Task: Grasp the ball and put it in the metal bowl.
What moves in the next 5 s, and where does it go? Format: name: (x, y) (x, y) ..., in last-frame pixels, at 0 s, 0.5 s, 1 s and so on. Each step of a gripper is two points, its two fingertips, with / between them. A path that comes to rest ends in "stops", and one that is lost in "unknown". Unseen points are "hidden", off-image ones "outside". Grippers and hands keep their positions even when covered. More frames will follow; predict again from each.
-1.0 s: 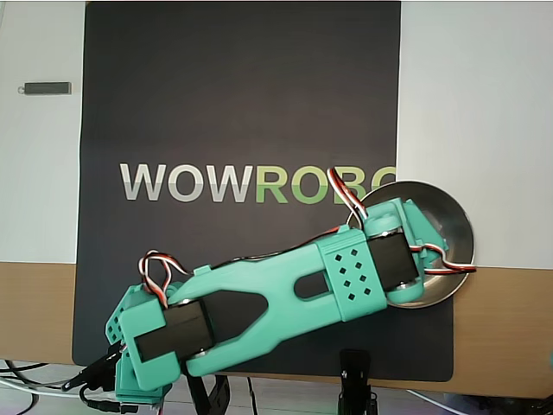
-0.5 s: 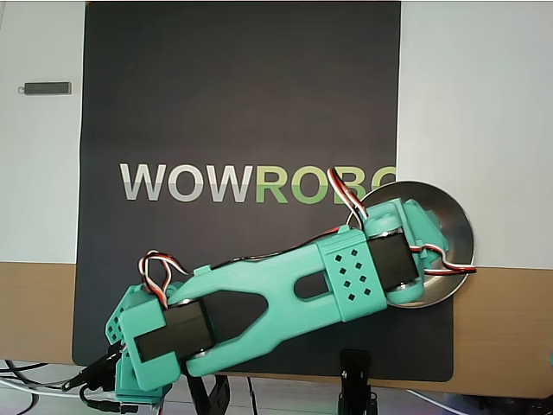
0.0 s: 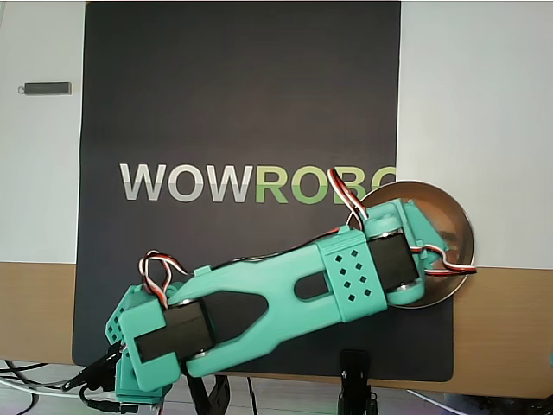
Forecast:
teal robot gripper: (419, 239)/(409, 252) (419, 239)/(409, 252) (386, 200)/(379, 209) (315, 159)/(310, 166) (218, 117)/(215, 125) (148, 91)/(147, 100) (124, 90)/(123, 99) (124, 84)/(123, 92) (124, 90)/(123, 97) (130, 103)/(129, 109) (142, 125)/(141, 131)

